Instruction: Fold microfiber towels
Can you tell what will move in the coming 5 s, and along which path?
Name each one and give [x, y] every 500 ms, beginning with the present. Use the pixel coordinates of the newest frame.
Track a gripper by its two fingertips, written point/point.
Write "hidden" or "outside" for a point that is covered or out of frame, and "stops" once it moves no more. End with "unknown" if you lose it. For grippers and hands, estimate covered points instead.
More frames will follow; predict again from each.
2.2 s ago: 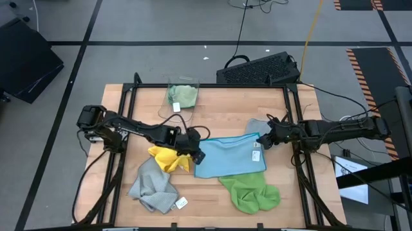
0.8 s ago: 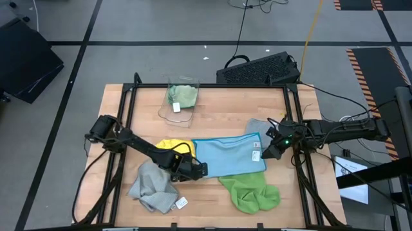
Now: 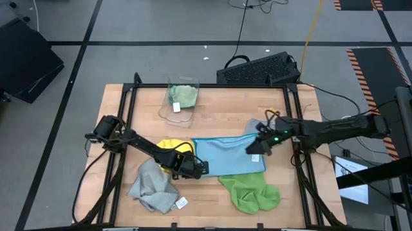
blue microfiber towel: [229, 156] [229, 156] [229, 156] [229, 156] [229, 156] [231, 154] [230, 154] [226, 166] [228, 167] [227, 156] [227, 152]
robot's left gripper: [198, 172]/[198, 172] [199, 174]/[199, 174] [199, 174]/[199, 174] [199, 174]/[199, 174] [199, 174]/[199, 174] [200, 175]/[200, 175] [206, 165]/[206, 165] [203, 164]/[203, 164] [203, 152]/[203, 153] [208, 127]/[208, 128] [207, 123]/[207, 124]
robot's right gripper: [245, 152]/[245, 150] [213, 144]/[213, 137] [195, 139]/[194, 132] [196, 145]/[194, 138] [196, 145]/[195, 143] [201, 136]/[201, 136] [221, 128]/[221, 128] [242, 149]/[242, 149] [242, 147]/[242, 147] [233, 126]/[233, 126] [234, 118]/[234, 118]

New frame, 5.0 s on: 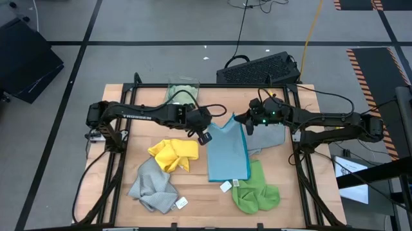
blue microfiber towel: [227, 152] [225, 143] [225, 148] [225, 152] stops
robot's left gripper: [207, 123]/[207, 124] [207, 119]/[207, 120] [206, 139]/[206, 140] [207, 145]/[207, 145] [207, 146]/[207, 146] [205, 144]/[205, 145] [205, 152]/[205, 152] [204, 155]/[206, 159] [209, 157]/[212, 162] [212, 154]/[215, 157] [208, 149]/[209, 150]
robot's right gripper: [234, 118]/[234, 118] [234, 116]/[234, 116] [237, 139]/[237, 139] [240, 150]/[240, 150] [240, 150]/[240, 150] [238, 153]/[238, 153] [238, 157]/[238, 157] [241, 164]/[241, 162] [245, 166]/[245, 164] [244, 162]/[245, 161] [243, 161]/[244, 160]

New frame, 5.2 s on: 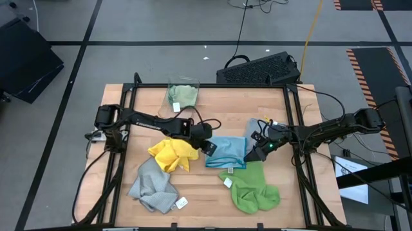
robot's left gripper: [206, 147]/[210, 149] [204, 136]/[211, 138] [204, 136]/[212, 137] [210, 136]/[217, 138] [207, 155]/[213, 155] [207, 150]/[215, 150] [206, 144]/[212, 144] [209, 142]/[212, 142] [213, 142]/[213, 142] [208, 141]/[210, 142] [208, 142]/[214, 142]
robot's right gripper: [243, 161]/[244, 159] [243, 160]/[244, 159] [240, 154]/[241, 151] [240, 154]/[241, 152] [240, 152]/[241, 150] [234, 151]/[236, 148] [219, 165]/[220, 163] [221, 165]/[221, 165] [225, 169]/[225, 169] [231, 173]/[231, 173] [233, 176]/[233, 176]

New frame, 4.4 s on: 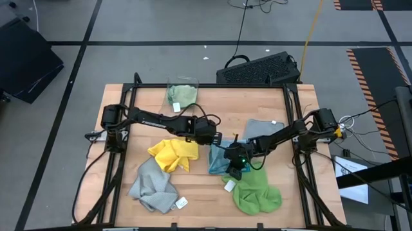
robot's left gripper: [211, 142]/[212, 142] [208, 139]/[213, 140] [204, 154]/[209, 155] [210, 151]/[215, 151] [211, 147]/[212, 147] [210, 143]/[211, 143] [210, 142]/[210, 142] [210, 141]/[210, 141] [210, 145]/[212, 146] [204, 149]/[207, 151] [202, 155]/[204, 161]
robot's right gripper: [231, 173]/[231, 173] [233, 175]/[233, 175] [233, 176]/[233, 176] [232, 175]/[232, 175] [232, 175]/[232, 175] [231, 174]/[231, 174] [226, 158]/[226, 158] [227, 170]/[227, 170] [228, 171]/[228, 171] [232, 165]/[232, 164] [246, 159]/[247, 156]

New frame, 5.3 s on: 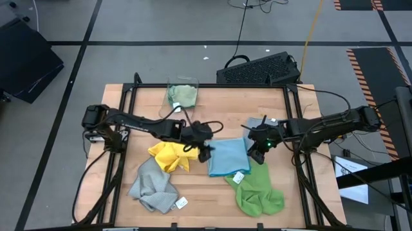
blue microfiber towel: [229, 157] [229, 157] [229, 157] [228, 157] [227, 157] [226, 156] [225, 151] [224, 146] [222, 151] [222, 156] [223, 158]
robot's left gripper: [212, 138]/[215, 147] [209, 134]/[211, 143] [207, 140]/[208, 146] [205, 144]/[205, 147] [206, 144]/[206, 145] [207, 143]/[207, 143] [209, 134]/[209, 134] [211, 133]/[211, 133] [205, 140]/[205, 140] [206, 152]/[206, 152] [207, 161]/[207, 162]
robot's right gripper: [247, 155]/[248, 153] [247, 154]/[248, 151] [241, 144]/[243, 140] [236, 140]/[237, 135] [237, 141]/[238, 135] [240, 142]/[240, 141] [241, 133]/[241, 133] [239, 134]/[239, 134] [234, 145]/[234, 145] [236, 153]/[236, 153] [237, 155]/[237, 154]

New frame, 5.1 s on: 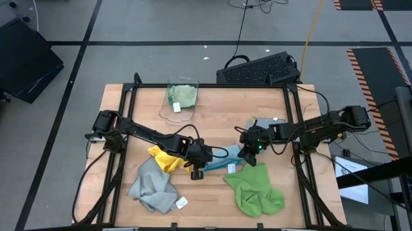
blue microfiber towel: [223, 158] [222, 159] [222, 159] [223, 159] [224, 158] [224, 156] [225, 155] [226, 152] [228, 144] [231, 135] [233, 129]
robot's left gripper: [207, 162]/[207, 164] [209, 156]/[211, 161] [210, 149]/[213, 157] [208, 154]/[208, 159] [212, 155]/[212, 155] [213, 151]/[213, 152] [212, 151]/[212, 152] [211, 134]/[213, 141] [209, 122]/[214, 129] [206, 120]/[211, 131] [216, 117]/[225, 135]
robot's right gripper: [238, 157]/[238, 156] [240, 159]/[241, 156] [242, 156]/[243, 153] [241, 154]/[242, 150] [234, 146]/[235, 142] [227, 153]/[227, 147] [227, 156]/[227, 154] [229, 154]/[229, 154] [231, 143]/[231, 143] [234, 134]/[234, 134] [234, 116]/[234, 116]

